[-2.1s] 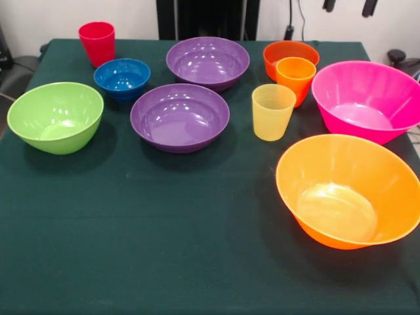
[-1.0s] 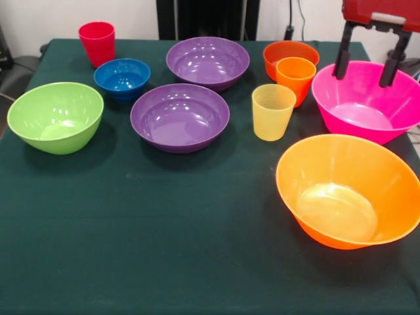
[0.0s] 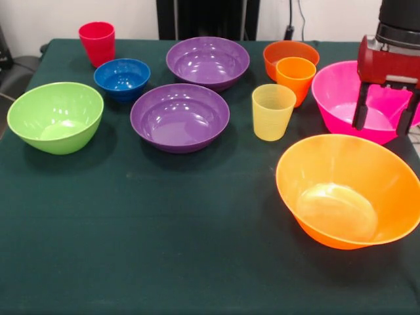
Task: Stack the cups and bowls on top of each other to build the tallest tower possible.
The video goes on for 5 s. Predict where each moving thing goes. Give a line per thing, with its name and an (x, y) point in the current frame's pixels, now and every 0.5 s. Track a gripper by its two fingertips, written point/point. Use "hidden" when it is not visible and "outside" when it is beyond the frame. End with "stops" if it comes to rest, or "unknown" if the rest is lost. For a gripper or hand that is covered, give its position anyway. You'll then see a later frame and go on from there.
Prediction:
gripper: (401, 134)/(368, 129) (406, 147)/(374, 143) (417, 158)/(388, 156) outside/(397, 162) outside/(394, 173) outside/(397, 183) outside/(400, 185) outside/(406, 183) outside outside outside/(416, 178)

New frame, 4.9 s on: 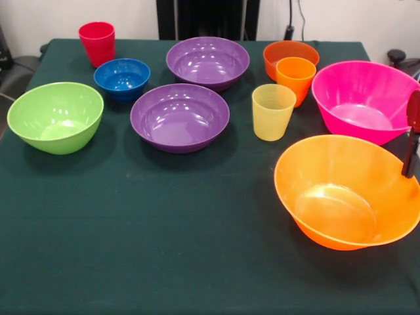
gripper: outside/(419, 177) outside/(398, 184) (410, 189)/(408, 188) (413, 190)/(411, 190) outside/(399, 189) outside/(400, 189) (417, 191)/(415, 190) (416, 190)/(416, 190) outside/(409, 189) outside/(403, 188) outside/(402, 189)

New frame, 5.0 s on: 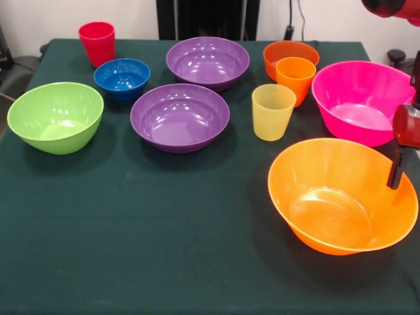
large orange bowl: (343, 196) (343, 196) (345, 196) (347, 196) (348, 198) (348, 198) (348, 198) (348, 198) (348, 198) (347, 197) (353, 196)
gripper: outside/(402, 189) outside/(396, 192) (408, 193)/(406, 193) (417, 192)/(401, 190) outside/(394, 189) outside/(393, 189) outside/(394, 189) outside/(397, 189) outside/(400, 189) (416, 189)/(416, 189) outside

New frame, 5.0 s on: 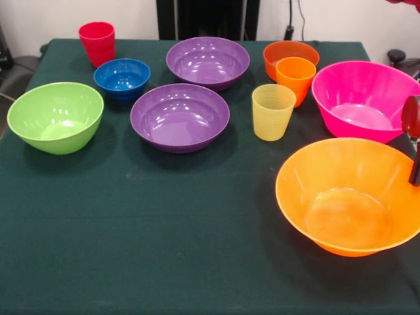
large orange bowl: (353, 196) (349, 195) (327, 195) (331, 194) (367, 185) (403, 181) (414, 201) (417, 211) (416, 211) (405, 201) (395, 191)
gripper: outside outside (397, 175)/(397, 175) (369, 174)/(369, 174) (418, 157)/(418, 157) outside outside outside outside outside (393, 148)/(393, 148)

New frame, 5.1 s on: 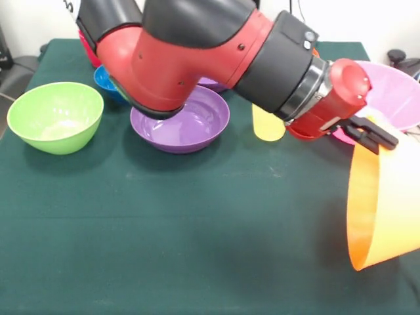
large orange bowl: (394, 190) (386, 191) (368, 195) (343, 204) (318, 215) (290, 240) (283, 246) stops
gripper: (390, 147)/(390, 147) (367, 147)/(367, 147) (336, 159)/(336, 159) (305, 177)/(305, 177) (292, 193)/(276, 211) (235, 230)/(212, 247) (165, 236)/(134, 250) (172, 182)/(134, 196) (317, 147)/(276, 158) (399, 132)/(362, 139) (378, 142)/(343, 147)

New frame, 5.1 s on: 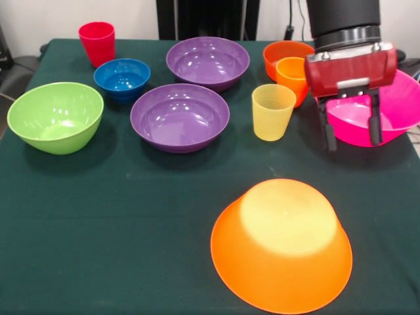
gripper: (373, 144)/(339, 149) (346, 153)/(313, 153) (342, 158)/(308, 158) (334, 200)/(303, 199) (338, 210)/(306, 209) (314, 213)/(282, 211) (260, 212)/(231, 209) (275, 200)/(242, 197) (314, 186)/(276, 185) (335, 193)/(300, 192) (376, 189)/(342, 188)

